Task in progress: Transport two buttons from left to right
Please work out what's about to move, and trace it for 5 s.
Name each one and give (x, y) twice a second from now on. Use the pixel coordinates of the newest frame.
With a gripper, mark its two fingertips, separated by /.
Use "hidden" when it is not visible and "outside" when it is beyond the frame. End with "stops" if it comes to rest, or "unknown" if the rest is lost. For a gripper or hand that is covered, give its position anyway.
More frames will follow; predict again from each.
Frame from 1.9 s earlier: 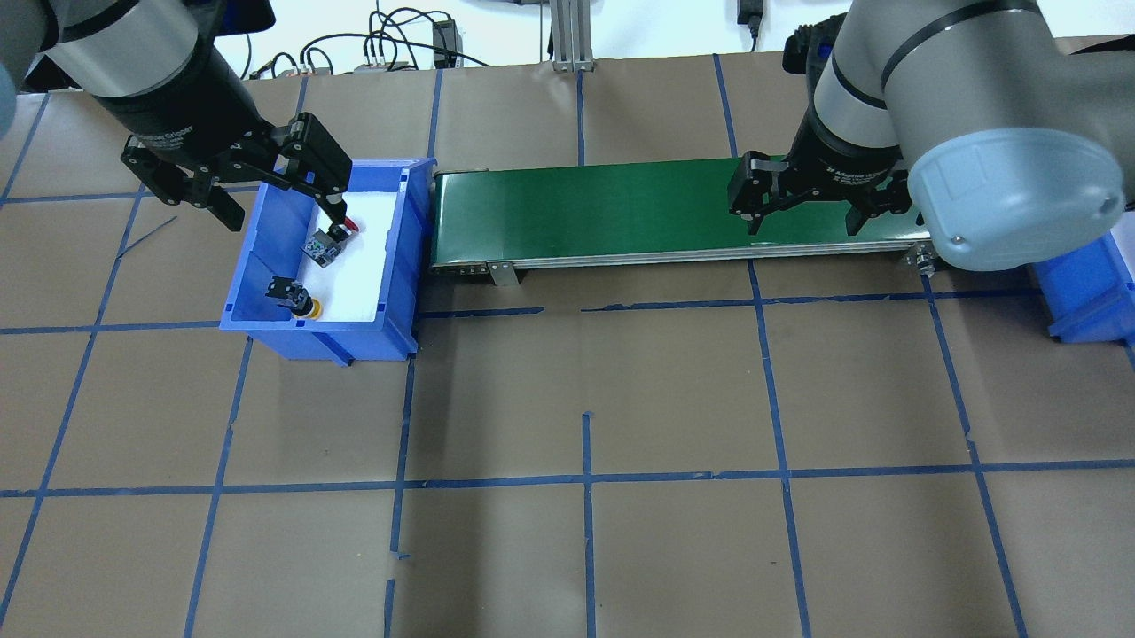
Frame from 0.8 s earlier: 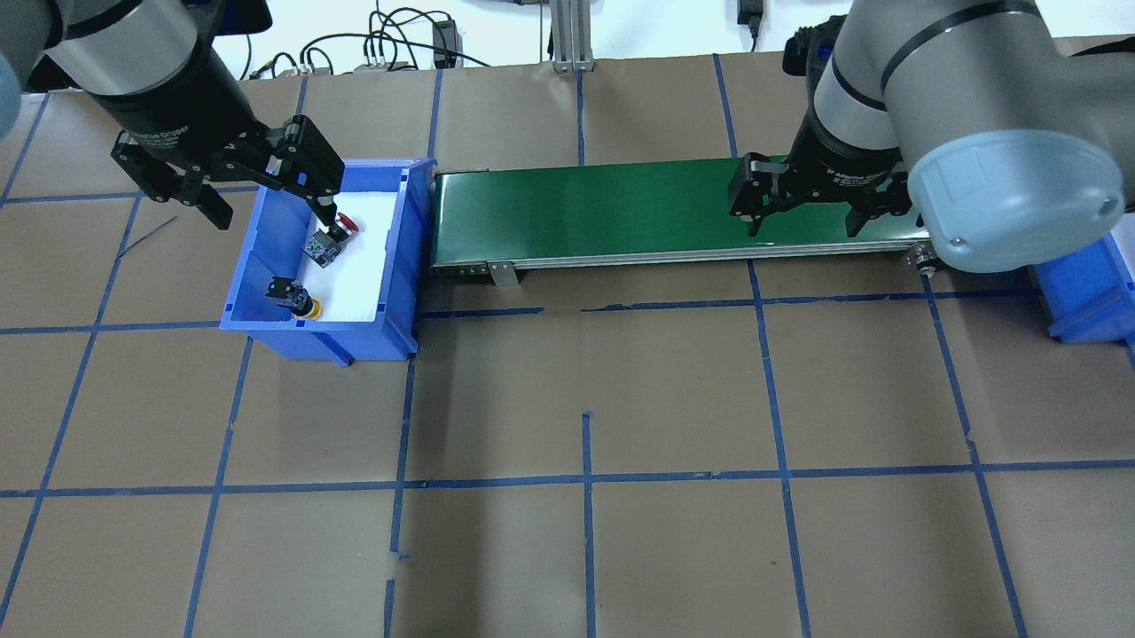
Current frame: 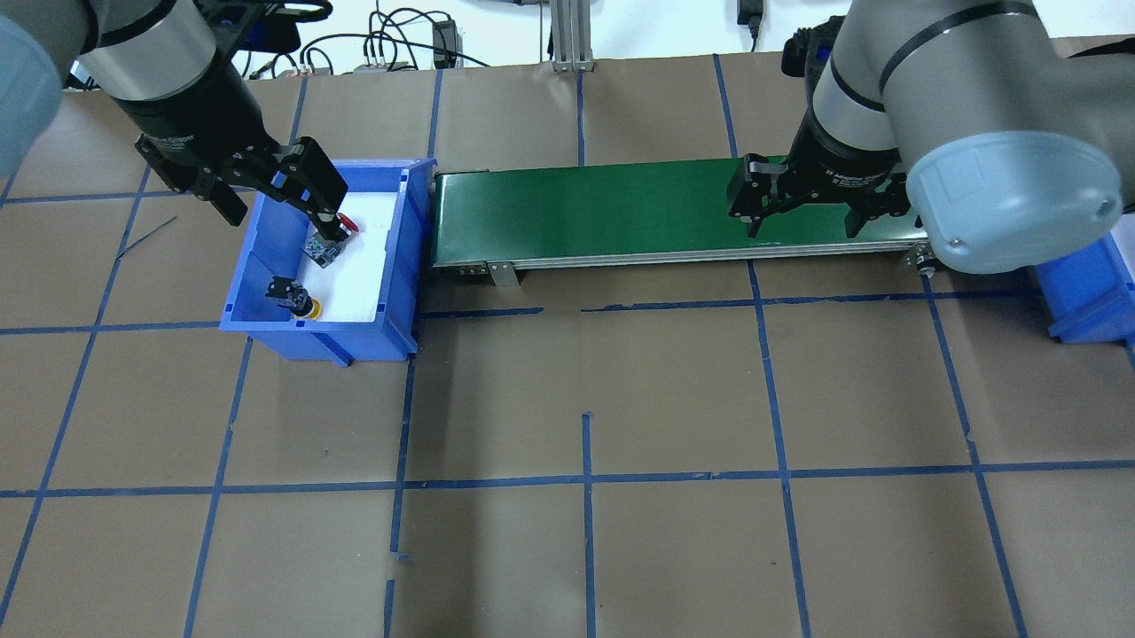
yellow push button: (294, 298) (294, 298) (294, 298) (294, 298) (294, 298) (294, 298) (294, 298) (294, 298) (294, 291) (286, 276) (313, 237)
robot's left gripper: (253, 212)/(333, 231) (271, 201)/(321, 244) (277, 205)/(298, 261) (301, 210)/(297, 270) (301, 233)/(288, 291) (294, 243)/(280, 300) (293, 252)/(280, 308) (297, 260)/(285, 314) (296, 275)/(292, 296) (289, 262)/(286, 282) (300, 218)/(302, 240)

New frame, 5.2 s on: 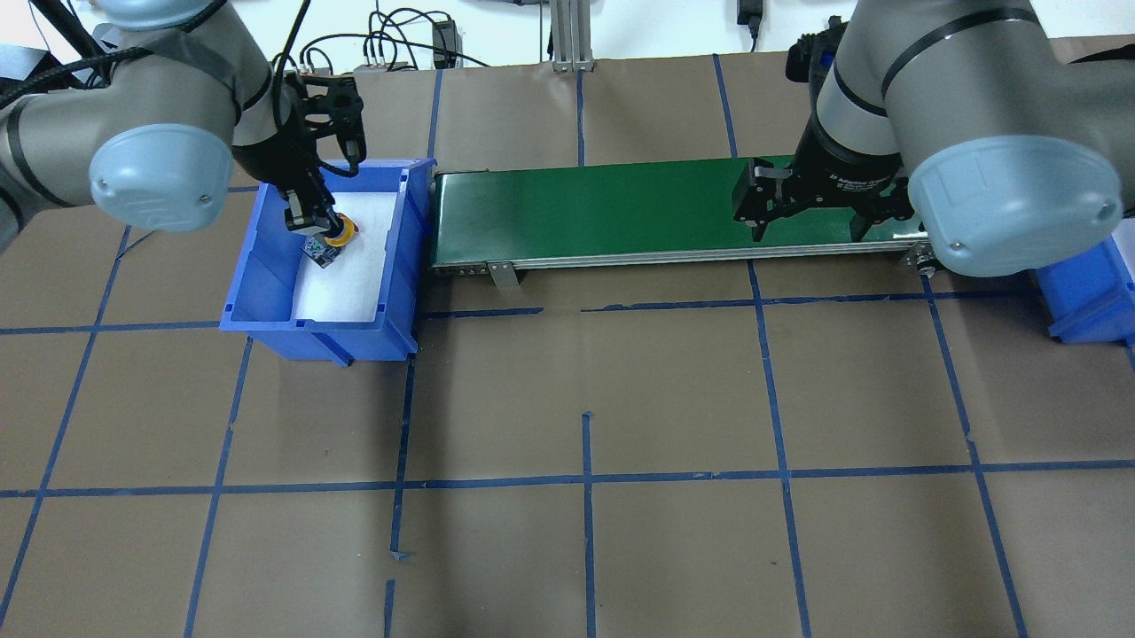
yellow push button: (324, 223) (406, 210) (453, 200) (476, 189) (485, 195) (486, 202) (481, 207) (477, 204) (487, 201) (497, 200) (507, 199)
robot's left gripper: (323, 205)/(326, 227) (418, 184)/(421, 206) (460, 170)/(462, 192) (488, 166)/(490, 187) (492, 173)/(494, 193) (493, 181)/(495, 205) (493, 183)/(495, 209) (491, 178)/(494, 208) (439, 132)/(450, 189) (326, 108)/(359, 161) (294, 148)/(333, 191)

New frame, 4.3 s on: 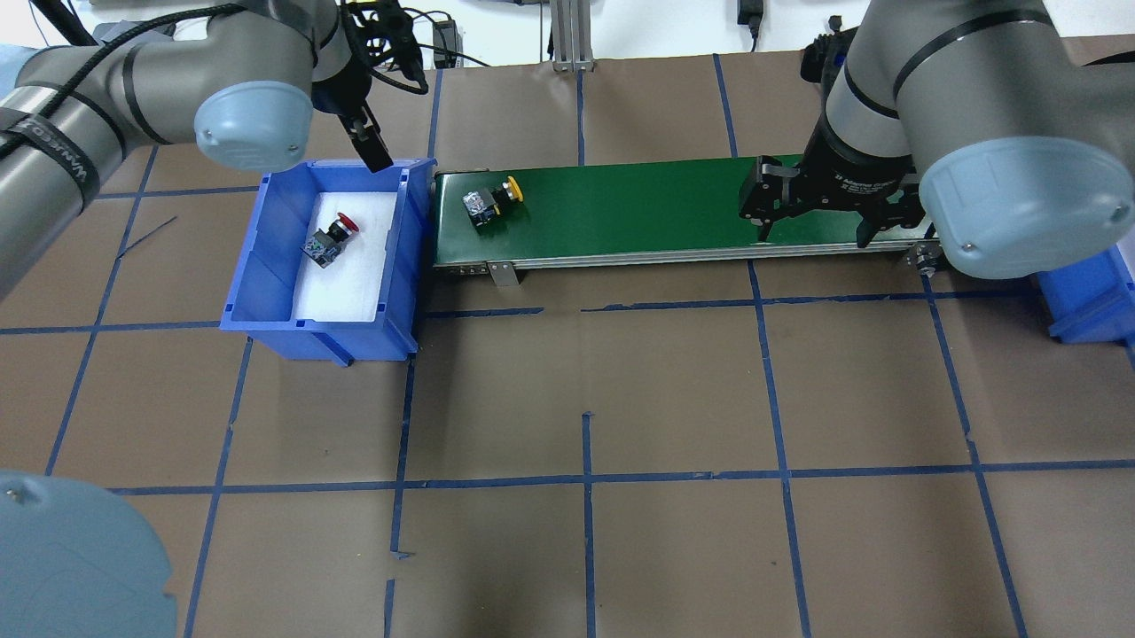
yellow push button: (493, 200) (503, 200) (513, 199) (523, 198) (533, 198) (543, 197) (552, 197) (562, 197) (567, 197) (581, 195) (592, 195)
red push button: (330, 239) (330, 239) (330, 239) (330, 239) (330, 238) (330, 236) (326, 226) (322, 208) (349, 189) (427, 188) (479, 190)
robot's left gripper: (359, 105)/(385, 162) (294, 130)/(333, 176) (312, 187)/(348, 226) (321, 204)/(356, 241) (328, 216)/(362, 249) (336, 223)/(362, 248) (334, 213)/(351, 227) (326, 193)/(348, 203) (375, 163)/(397, 176) (443, 172)/(459, 192) (492, 180)/(499, 204)

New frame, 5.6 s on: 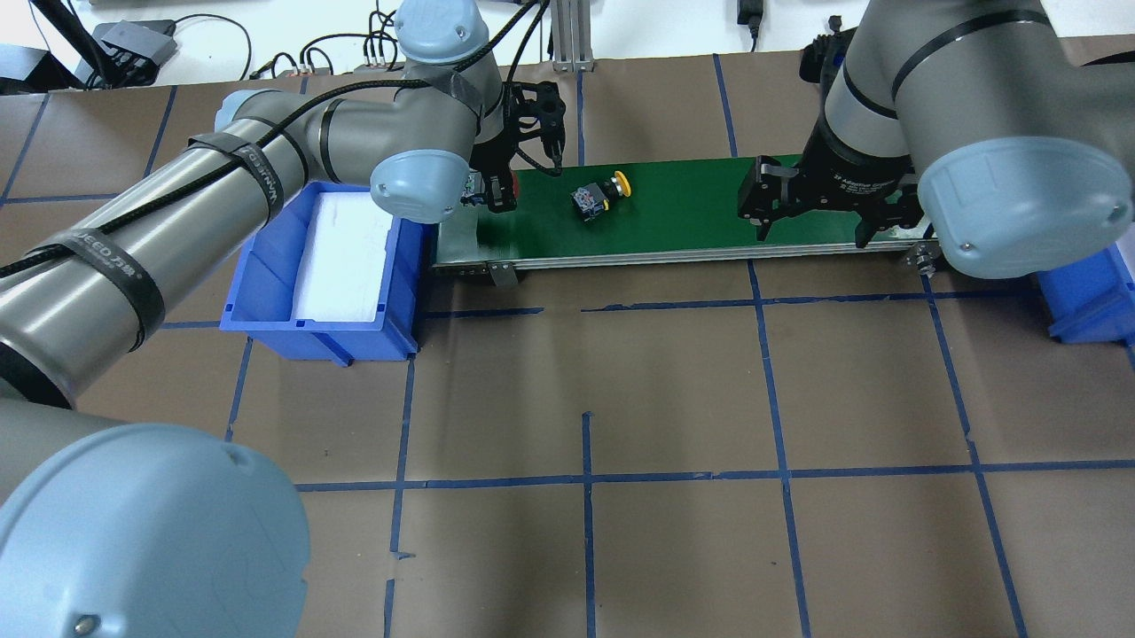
yellow push button: (601, 195) (611, 195) (621, 194) (631, 193) (642, 192) (652, 191) (662, 191) (672, 190) (679, 190) (693, 190) (702, 190)
red push button: (490, 188) (501, 197) (512, 205) (521, 204) (532, 204) (542, 203) (552, 202) (561, 202) (569, 202) (583, 200) (592, 200)
robot's left gripper: (502, 180)/(505, 204) (499, 183)/(504, 219) (423, 149)/(439, 209) (268, 195)/(319, 247) (218, 226)/(307, 244) (204, 243)/(301, 244) (192, 249)/(291, 240) (202, 251)/(300, 242) stops
robot's right gripper: (764, 233)/(854, 240) (764, 234)/(854, 241) (764, 234)/(855, 241) (767, 234)/(857, 241) (763, 235)/(853, 239) (761, 224)/(836, 201) (772, 201)/(833, 170) (766, 173)/(824, 144) (762, 158)/(819, 128) (761, 151)/(818, 124) (764, 169)/(827, 150)

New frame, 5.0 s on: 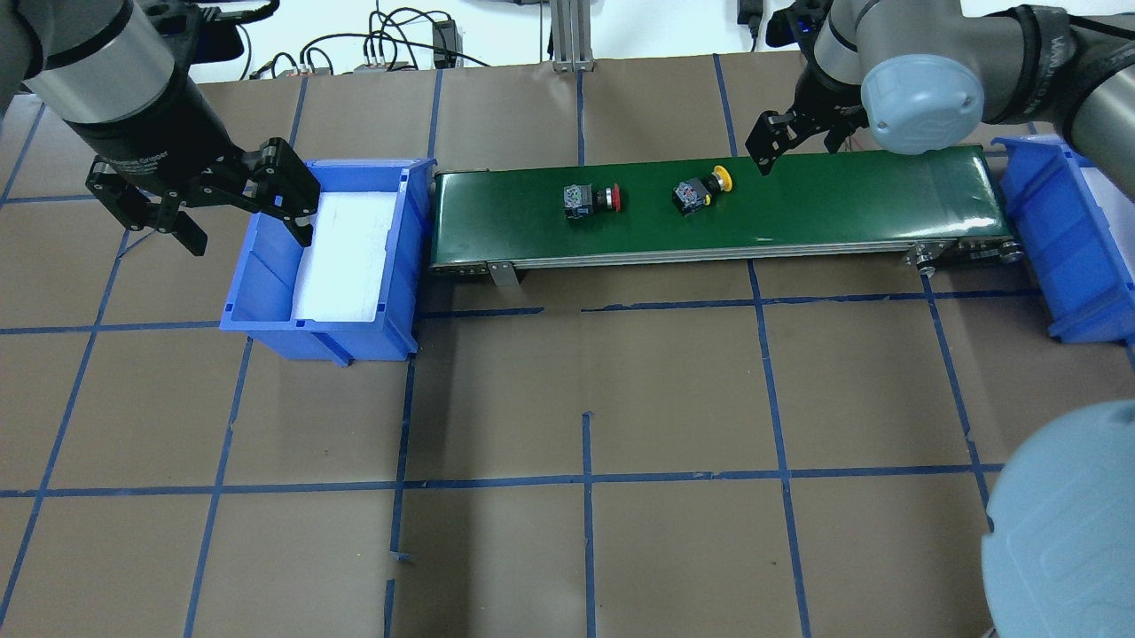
yellow push button: (702, 190) (713, 189) (724, 188) (731, 188) (742, 188) (754, 186) (763, 186) (772, 186) (785, 184) (790, 184) (813, 171)
red push button: (592, 200) (603, 198) (612, 198) (620, 198) (631, 197) (644, 197) (653, 197) (662, 195) (673, 195) (680, 195) (689, 194)
robot's right gripper: (765, 169)/(828, 150) (775, 180)/(843, 171) (765, 169)/(834, 162) (755, 170)/(823, 165) (751, 172)/(817, 164) (752, 177)/(812, 157) (752, 181)/(808, 156) (757, 188)/(810, 160) (765, 198)/(817, 170) (771, 204)/(822, 176) (796, 192)/(840, 169)

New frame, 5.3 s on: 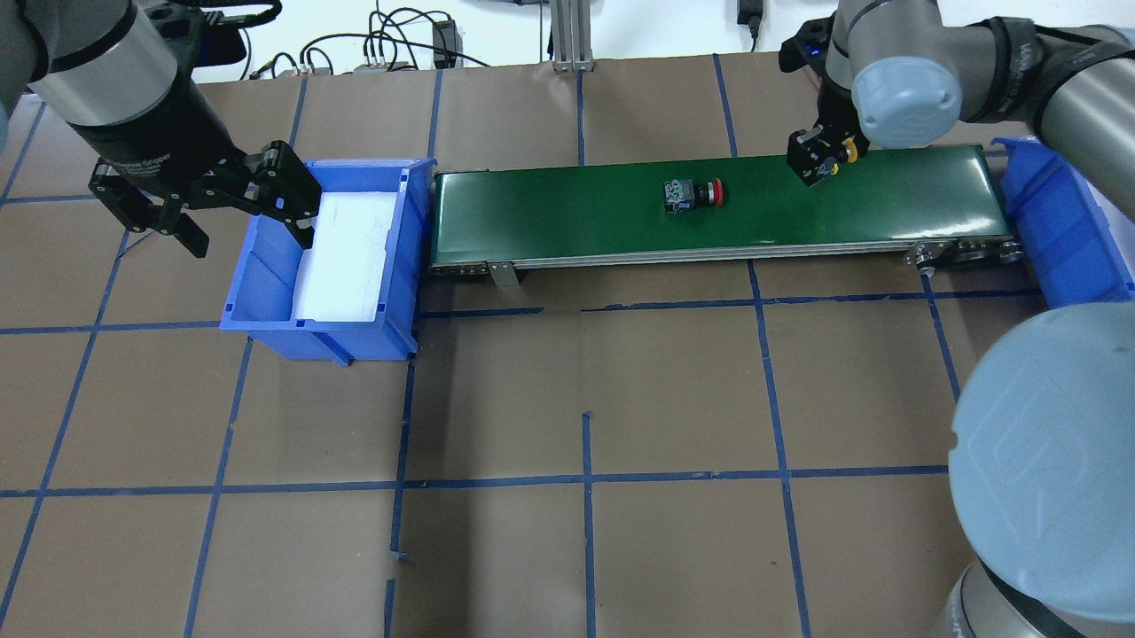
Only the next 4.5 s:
yellow push button: (828, 161) (1031, 131) (1115, 145) (1133, 160) (1131, 183) (1130, 203) (1131, 216) (1129, 224) (1119, 214) (1116, 206)
red push button: (695, 193) (706, 193) (715, 192) (725, 191) (734, 191) (742, 191) (748, 191) (758, 190) (767, 190) (778, 188)
robot's right gripper: (837, 166)/(885, 141) (1023, 151)/(1076, 125) (1109, 161)/outside outside outside outside outside outside (1120, 233)/(1116, 189) (1127, 230)/(1122, 185)

